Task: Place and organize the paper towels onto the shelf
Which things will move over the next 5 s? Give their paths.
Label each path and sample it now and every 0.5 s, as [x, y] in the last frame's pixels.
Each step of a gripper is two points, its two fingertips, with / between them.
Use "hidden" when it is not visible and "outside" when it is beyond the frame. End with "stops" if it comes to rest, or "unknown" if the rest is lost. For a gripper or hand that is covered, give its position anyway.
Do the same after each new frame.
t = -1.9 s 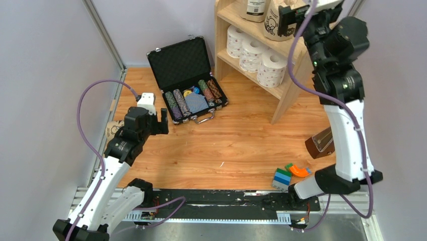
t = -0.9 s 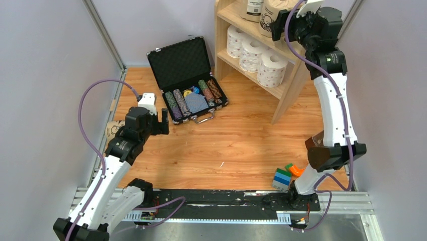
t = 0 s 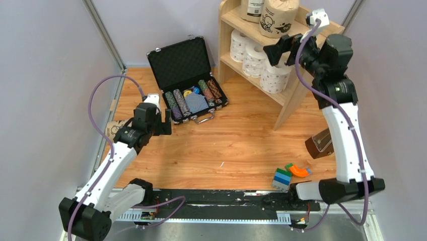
brown paper-wrapped roll with cartoon print: [120, 130] [120, 130] [128, 131] [128, 131] [130, 125] [134, 123] [155, 130] [179, 138] [196, 142] [204, 134] [210, 126]
robot's left gripper: [148, 126]/[168, 126] [137, 131]/[157, 126] [110, 142]/[125, 127] [110, 143]/[115, 125] [117, 134]/[120, 117] [116, 126]/[123, 111] [143, 126]/[156, 116] [171, 134]/[185, 132] [187, 134]/[201, 140] [196, 126]/[207, 138] [202, 116]/[212, 131]
robot's right gripper: [266, 46]/[288, 40] [263, 64]/[284, 55] [229, 97]/[242, 81] [228, 98]/[241, 81] [225, 100]/[239, 82] [222, 102]/[236, 84] [219, 107]/[233, 90] [213, 113]/[225, 100] [211, 117]/[222, 107] [210, 118]/[218, 109] [209, 122]/[214, 115]

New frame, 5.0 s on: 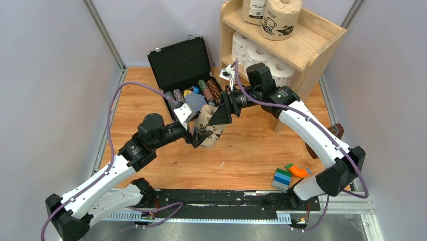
brown paper-wrapped roll with cartoon print: [210, 126] [215, 124] [214, 126] [214, 129] [227, 108] [245, 84] [281, 47] hidden hidden hidden hidden
robot's left gripper: [202, 116]/[213, 131] [206, 116]/[216, 131] [205, 117]/[215, 132] [204, 120]/[213, 135] [179, 107]/[197, 123] [148, 110]/[171, 118] [137, 118]/[159, 119] [141, 118]/[162, 119] stops
robot's right gripper: [209, 123]/[214, 116] [210, 122]/[212, 119] [210, 126]/[213, 121] [210, 126]/[211, 125] [216, 115]/[218, 113] [241, 85]/[243, 84] [279, 48]/[283, 47] [291, 32]/[295, 31] [295, 33]/[302, 32] [296, 24]/[308, 22] [294, 12]/[321, 8]

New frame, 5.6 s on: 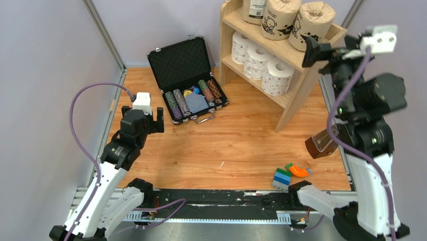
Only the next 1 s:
robot's left gripper: [138, 117]/[160, 117] [118, 113]/[143, 110] [104, 118]/[130, 113]
robot's right gripper: [308, 37]/[344, 34] [306, 82]/[335, 84] [330, 106]/[358, 113]

